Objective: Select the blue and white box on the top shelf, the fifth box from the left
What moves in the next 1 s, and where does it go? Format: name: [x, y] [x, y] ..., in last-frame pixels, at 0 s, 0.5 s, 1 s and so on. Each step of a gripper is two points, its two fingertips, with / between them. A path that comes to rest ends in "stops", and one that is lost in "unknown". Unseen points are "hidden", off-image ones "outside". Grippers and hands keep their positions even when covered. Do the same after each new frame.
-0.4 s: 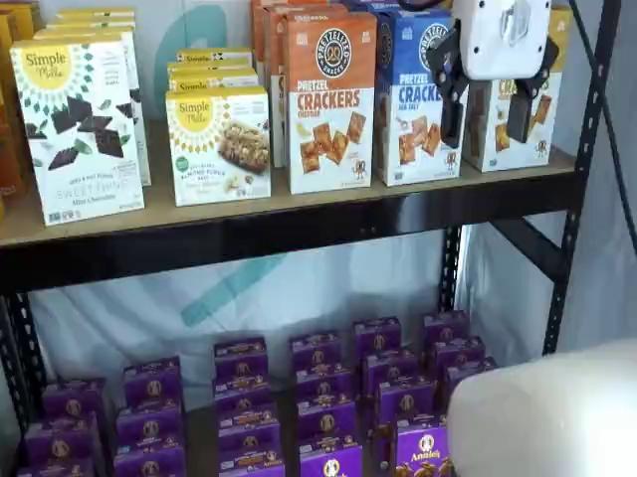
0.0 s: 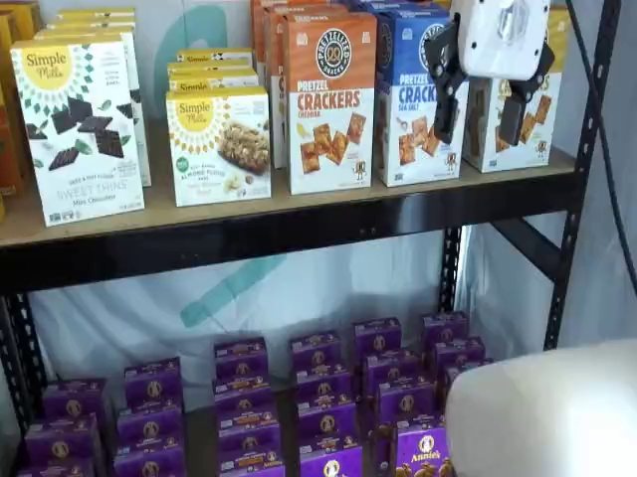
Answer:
white gripper with black fingers: [444, 141]/[509, 143] [436, 126]/[499, 126] [434, 88]/[496, 86]

